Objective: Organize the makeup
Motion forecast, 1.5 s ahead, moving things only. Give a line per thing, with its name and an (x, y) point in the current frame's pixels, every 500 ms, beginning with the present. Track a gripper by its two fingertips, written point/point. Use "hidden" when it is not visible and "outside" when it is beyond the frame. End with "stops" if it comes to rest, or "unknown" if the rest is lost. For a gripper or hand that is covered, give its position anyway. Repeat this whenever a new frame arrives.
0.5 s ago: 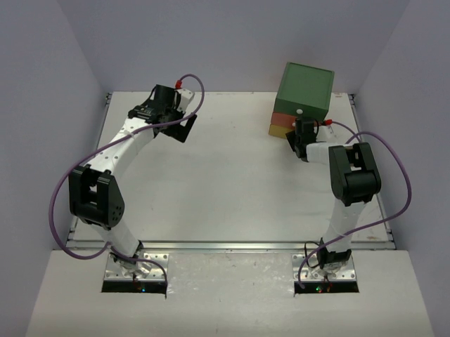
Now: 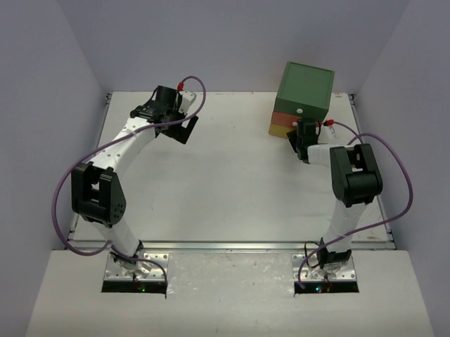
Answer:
robot's left gripper: (165, 125)/(185, 138) (166, 126)/(187, 138) (163, 142)/(184, 153) (154, 155)/(176, 164)
robot's right gripper: (292, 133)/(294, 139) (291, 143)/(296, 151) (316, 179)/(335, 192) (323, 185)/(341, 201)

